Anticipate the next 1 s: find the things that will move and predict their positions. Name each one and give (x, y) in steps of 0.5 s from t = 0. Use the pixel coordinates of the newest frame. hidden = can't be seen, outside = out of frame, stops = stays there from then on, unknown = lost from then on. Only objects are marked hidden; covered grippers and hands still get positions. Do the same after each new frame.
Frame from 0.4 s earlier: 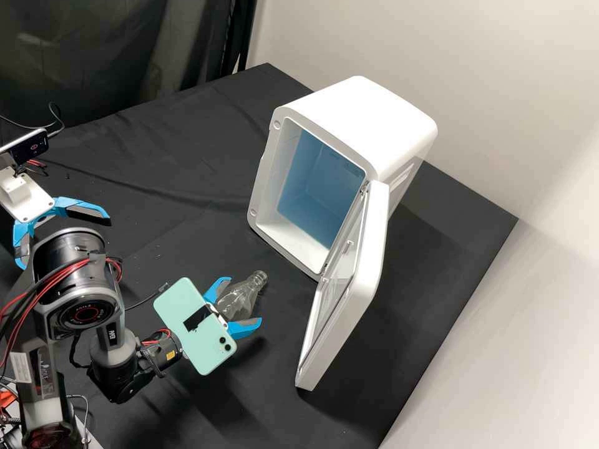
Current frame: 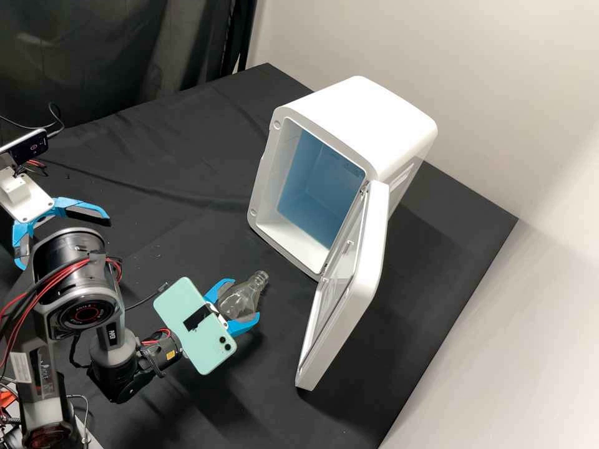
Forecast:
robot's right gripper: (240, 321) (239, 321) (182, 335)

